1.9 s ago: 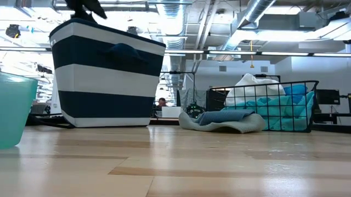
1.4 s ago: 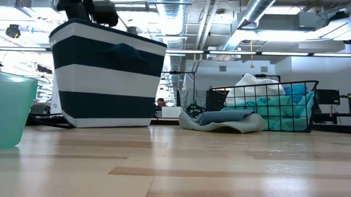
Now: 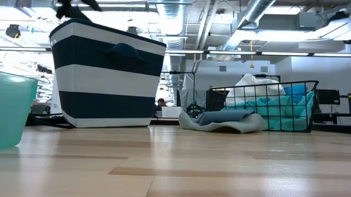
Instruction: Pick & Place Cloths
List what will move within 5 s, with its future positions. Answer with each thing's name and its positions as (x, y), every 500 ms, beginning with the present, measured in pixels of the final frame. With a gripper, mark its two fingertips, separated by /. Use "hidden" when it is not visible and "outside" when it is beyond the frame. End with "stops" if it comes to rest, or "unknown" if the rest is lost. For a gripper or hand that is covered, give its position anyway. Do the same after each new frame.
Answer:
light gray sock: (224, 123) (224, 123) (224, 123) (224, 124) (225, 124) (225, 124) (211, 106) (197, 89) (185, 72) (177, 58) (169, 44)
blue sock: (223, 117) (223, 117) (223, 117) (223, 117) (223, 117) (223, 117) (220, 96) (218, 76) (214, 56) (203, 42) (193, 28)
robot's left gripper: (95, 26)/(104, 16) (104, 21)/(113, 10) outside outside outside outside outside outside outside (148, 11)/outside (157, 27)/(157, 4)
robot's right gripper: outside (222, 15)/(227, 26) (219, 93)/(219, 92) (228, 112)/(229, 108) (219, 83)/(219, 83) (215, 71)/(214, 72) (219, 128)/(216, 122) (219, 103)/(219, 103) (204, 29)/(204, 30) (195, 20)/(195, 20) (185, 2)/(185, 2)

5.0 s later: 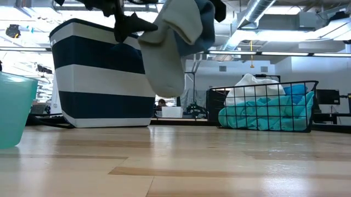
light gray sock: (169, 44) (167, 42) (165, 40) (160, 36) (133, 14) (151, 17) (162, 28) (159, 30) (160, 31) (160, 29) (148, 24)
blue sock: (193, 28) (192, 26) (191, 24) (190, 21) (180, 15) (187, 19) (192, 23) (191, 23) (190, 24) (191, 25) (182, 49)
robot's left gripper: (157, 27)/(157, 4) (149, 3)/outside (151, 18)/outside (160, 29)/(166, 15) outside outside outside (142, 5)/outside (155, 17)/outside (167, 22)/(169, 18) outside
robot's right gripper: (185, 2)/(185, 2) outside outside outside outside outside outside outside outside outside outside/(191, 2)

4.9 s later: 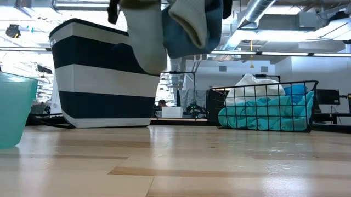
light gray sock: (160, 26) (112, 16) hidden hidden hidden hidden hidden hidden hidden hidden hidden
blue sock: (192, 26) (150, 119) (143, 121) (142, 121) (142, 121) (143, 121) (146, 120) (150, 118) (148, 84) (149, 46) (127, 33)
robot's left gripper: outside outside outside outside outside outside outside outside (105, 5)/outside (145, 20)/(145, 6) (165, 31)/(168, 17)
robot's right gripper: outside outside/(194, 9) (196, 0)/(199, 15) (197, 1)/(199, 15) (192, 20)/(196, 35) (178, 68)/(182, 76) (154, 101)/(159, 103) (159, 134)/(161, 133) (166, 41)/(166, 41) (163, 18)/(163, 18) (160, 6)/(160, 6)

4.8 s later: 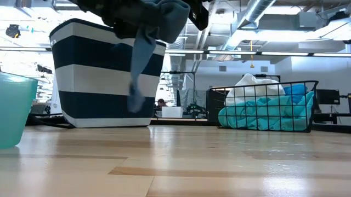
blue sock: (154, 39) (87, 22) (21, 5) hidden hidden hidden hidden hidden hidden hidden hidden
robot's left gripper: (159, 36)/(160, 24) (162, 17)/(162, 16) outside outside outside outside outside outside outside outside outside
robot's right gripper: (159, 8)/(159, 8) (159, 3)/(160, 4) outside outside outside outside outside outside outside outside outside/(311, 3)

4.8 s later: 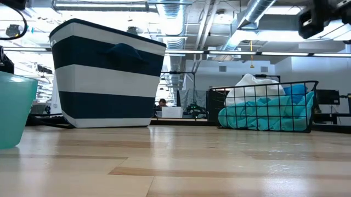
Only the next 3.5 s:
robot's right gripper: outside outside/(303, 11) outside/(302, 14) stops

